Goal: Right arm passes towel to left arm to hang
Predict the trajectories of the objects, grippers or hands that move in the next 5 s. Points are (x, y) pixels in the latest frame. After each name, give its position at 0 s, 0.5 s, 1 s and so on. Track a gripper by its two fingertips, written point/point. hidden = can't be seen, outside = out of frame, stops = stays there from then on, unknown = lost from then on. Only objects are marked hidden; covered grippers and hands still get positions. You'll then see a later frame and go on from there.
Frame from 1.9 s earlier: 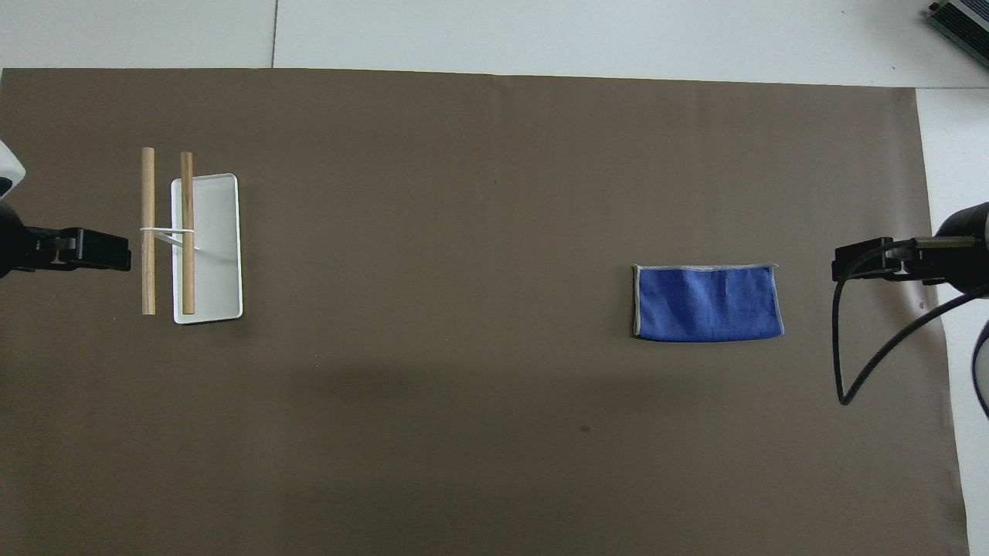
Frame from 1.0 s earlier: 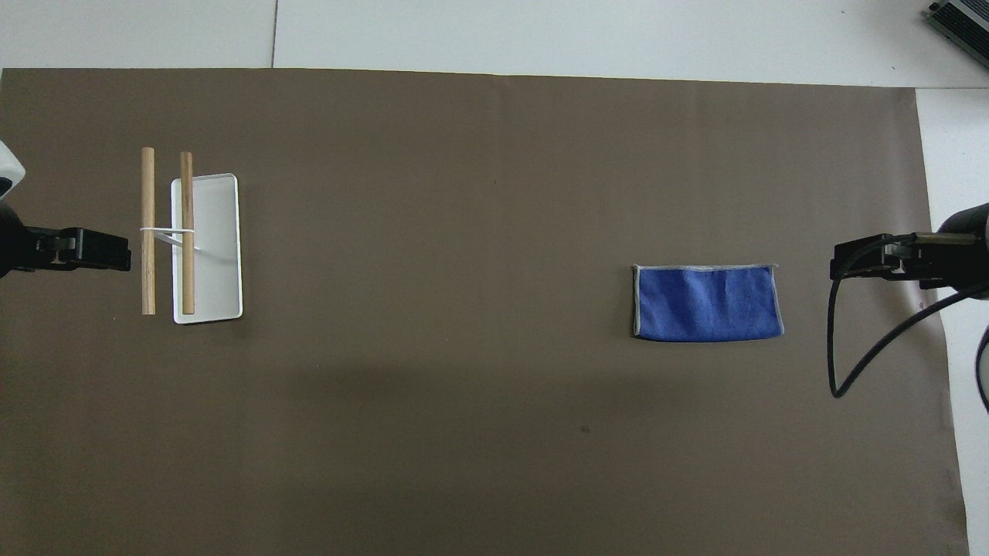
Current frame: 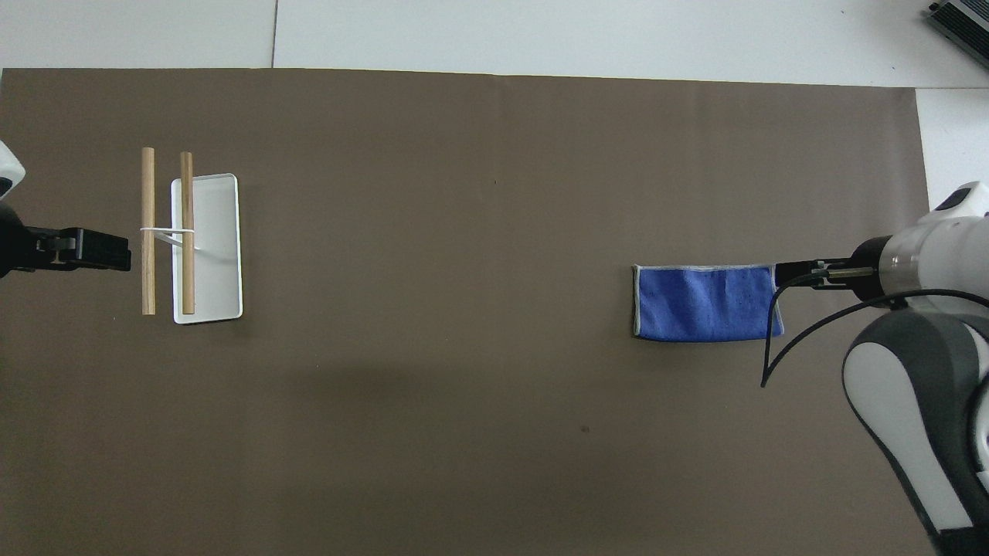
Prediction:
blue towel: (708, 303) (708, 303) (708, 303) (708, 302) (709, 301) (698, 274) (671, 247) (586, 218) (515, 207) (470, 210) (438, 216)
robot's left gripper: (120, 258)/(30, 259) (120, 258)/(30, 259) (120, 258)/(30, 259) (120, 258)/(30, 259) (120, 258)/(30, 259) (120, 258)/(30, 259) (120, 258)/(30, 259) (152, 227)/(84, 260) (260, 186)/(230, 252) (347, 175)/(346, 252) (382, 170)/(384, 241)
robot's right gripper: (829, 274)/(766, 275) (773, 279)/(720, 282) (753, 291)/(702, 293) (747, 299)/(699, 301) (730, 296)/(713, 296) (726, 267)/(723, 267) (667, 225)/(665, 223) (606, 195)/(605, 192) (514, 186)/(514, 182) (479, 191)/(479, 187) (465, 194)/(466, 191)

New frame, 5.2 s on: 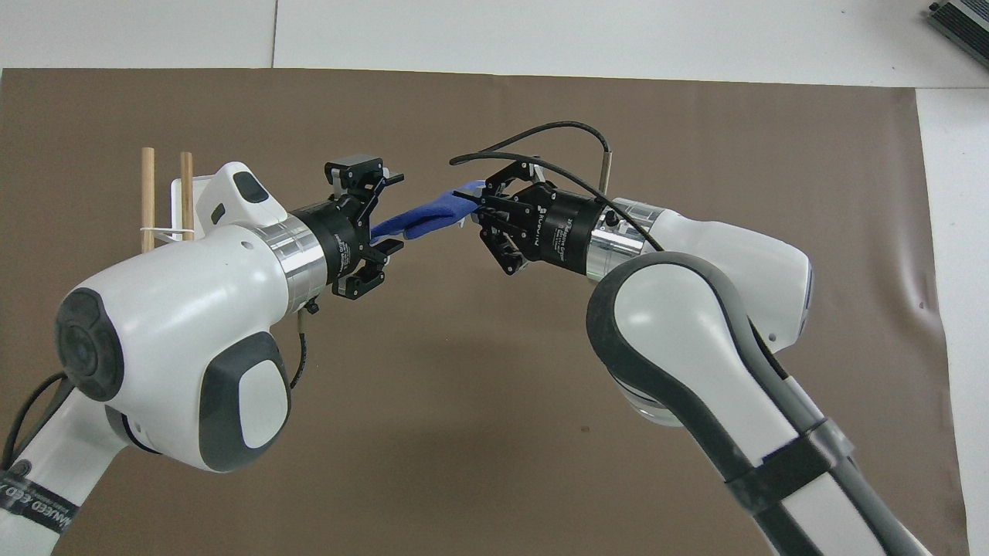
blue towel: (427, 218) (431, 209) (410, 220) (279, 190) (210, 202) (172, 201) (164, 207) (173, 213) (173, 216) (176, 216) (184, 215)
robot's left gripper: (390, 173)/(391, 239) (395, 196)/(395, 201) (367, 162)/(367, 163) (271, 148)/(270, 149) (169, 155)/(169, 157) (107, 163)/(106, 164) (91, 182)/(91, 183) (114, 212)/(114, 213) (120, 200)/(109, 232) (112, 186)/(86, 234) (112, 203)/(59, 238)
robot's right gripper: (456, 198)/(456, 195) (452, 200)/(453, 196) (481, 207)/(479, 167) (598, 211)/(556, 179) (709, 221)/(646, 208) (786, 234)/(714, 216) (877, 246)/(795, 228) outside/(918, 249) outside/(910, 259) (986, 279)/(899, 263) (980, 281)/(893, 265)

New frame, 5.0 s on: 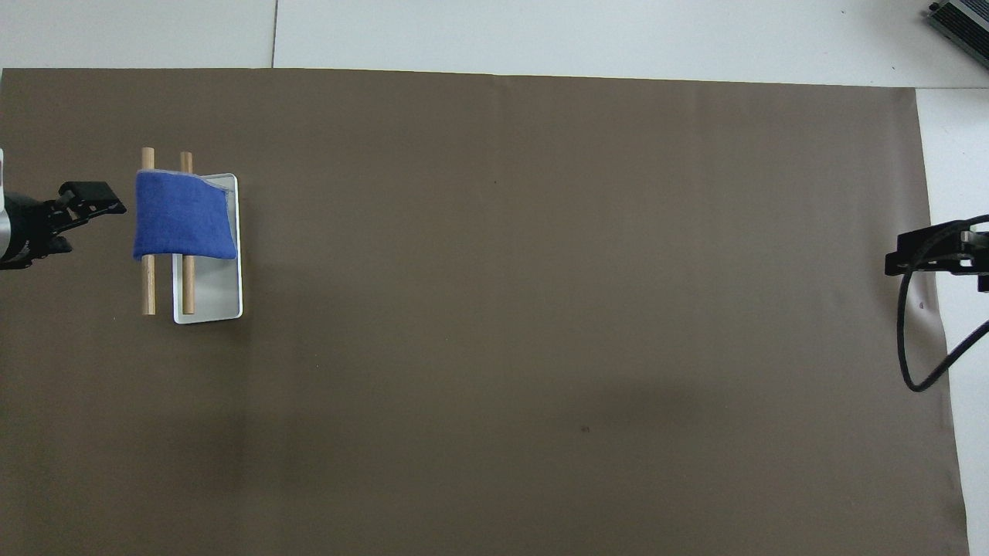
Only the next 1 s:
robot's left gripper: (112, 203)/(59, 238) (118, 231)/(54, 248) (92, 239)/(13, 250)

